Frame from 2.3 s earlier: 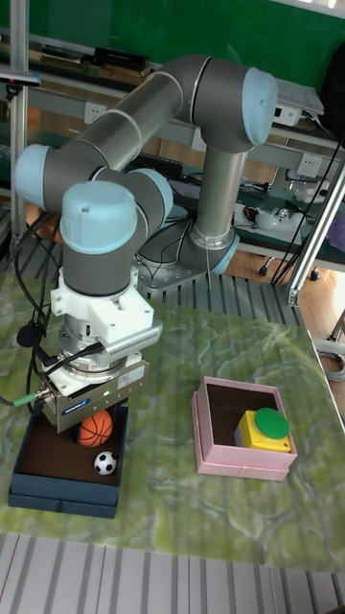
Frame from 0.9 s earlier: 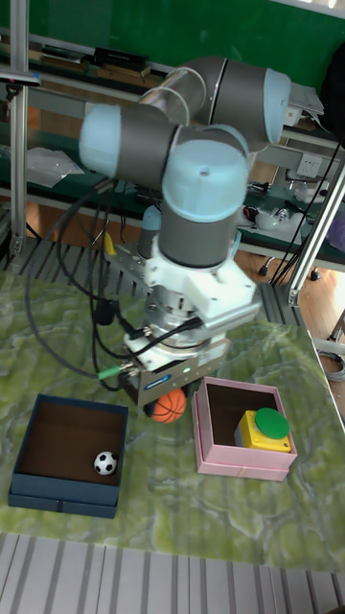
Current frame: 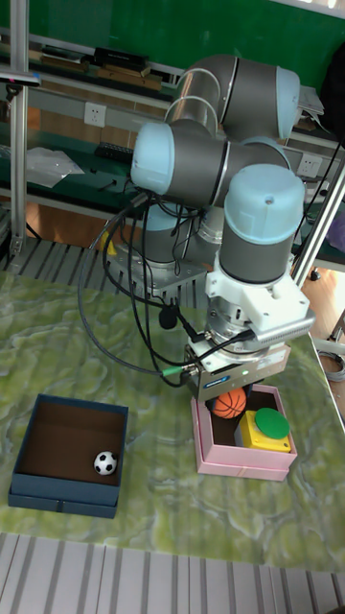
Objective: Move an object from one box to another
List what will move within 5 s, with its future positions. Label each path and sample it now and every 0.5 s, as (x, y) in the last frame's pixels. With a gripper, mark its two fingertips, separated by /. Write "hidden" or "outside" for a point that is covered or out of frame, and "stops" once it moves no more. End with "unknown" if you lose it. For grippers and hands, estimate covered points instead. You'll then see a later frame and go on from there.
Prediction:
small orange basketball: (229, 401) (231, 408) (234, 414) (236, 421) (226, 440) stops
two-finger robot gripper: (211, 406)/(246, 393) (213, 413)/(249, 399) (215, 420)/(251, 405) (217, 426)/(254, 412) (219, 426)/(258, 410) (196, 429)/(231, 411) (168, 431)/(198, 413) (140, 434)/(165, 414) (116, 445)/(134, 422) (98, 455)/(110, 430) (98, 456)/(107, 430)

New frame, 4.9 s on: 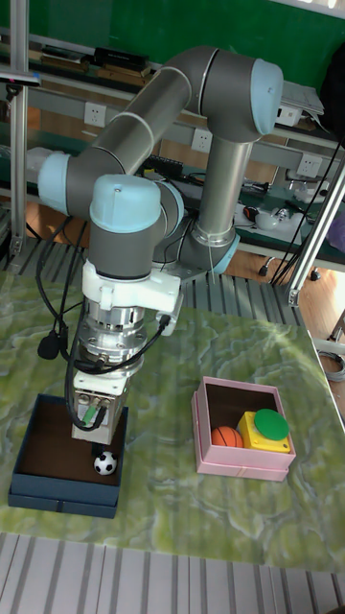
two-finger robot gripper: (97, 455)/(107, 429) (102, 461)/(109, 435) (105, 465)/(111, 439) (106, 463)/(110, 437) (106, 461)/(110, 435) (105, 460)/(109, 435) (102, 460)/(107, 434) (103, 460)/(107, 435) (104, 460)/(108, 435) (105, 461)/(109, 435) (102, 460)/(107, 435)

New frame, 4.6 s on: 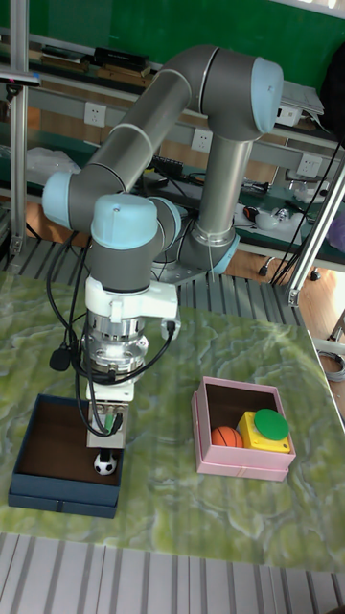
two-finger robot gripper: (105, 461)/(109, 435) (102, 460)/(106, 434) (100, 460)/(105, 435) (101, 462)/(106, 437) (102, 465)/(107, 439) (103, 466)/(108, 441) (106, 467)/(111, 442) stops

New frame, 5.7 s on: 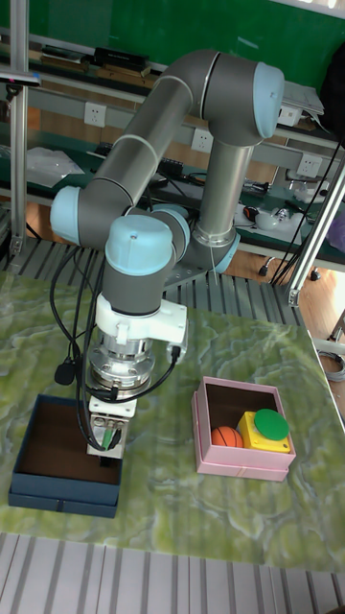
two-finger robot gripper: (105, 466)/(111, 441) (106, 459)/(113, 436) (106, 459)/(113, 436) (106, 460)/(113, 436) (105, 459)/(112, 436) (105, 459)/(112, 435) (102, 455)/(110, 431) (99, 450)/(108, 426) (99, 451)/(107, 427) (99, 456)/(107, 431) (100, 461)/(107, 435)

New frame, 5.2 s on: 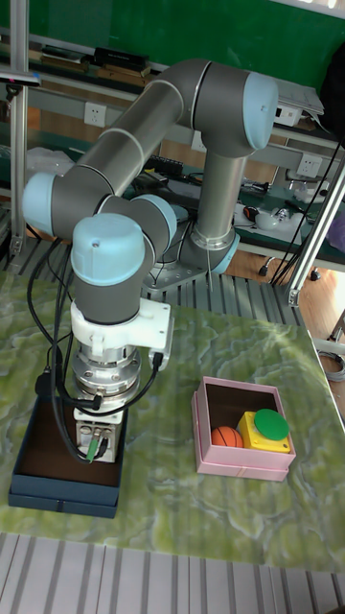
two-finger robot gripper: (100, 462)/(107, 437) (100, 465)/(107, 440) (101, 468)/(107, 442) (101, 470)/(108, 444) (103, 470)/(109, 445) (102, 465)/(108, 445) (103, 462)/(109, 444) (105, 455)/(111, 439) (109, 443)/(116, 427) (114, 431)/(121, 414) (146, 425)/(158, 411)

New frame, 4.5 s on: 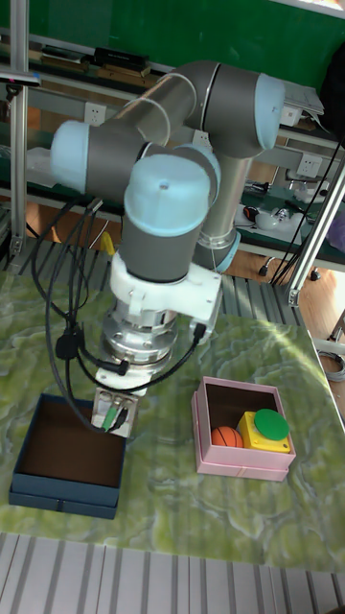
small soccer ball: hidden hidden hidden (229, 407) (231, 406) (233, 404) (236, 407) (243, 419) hidden hidden hidden
two-finger robot gripper: (114, 431)/(121, 414) (146, 425)/(158, 411) (187, 419)/(203, 406) (219, 413)/(240, 402) (220, 410)/(242, 400) (221, 407)/(244, 399) (222, 406)/(248, 398) (220, 409)/(256, 398) (209, 420)/(236, 413) (198, 432)/(216, 428) (187, 443)/(196, 442)

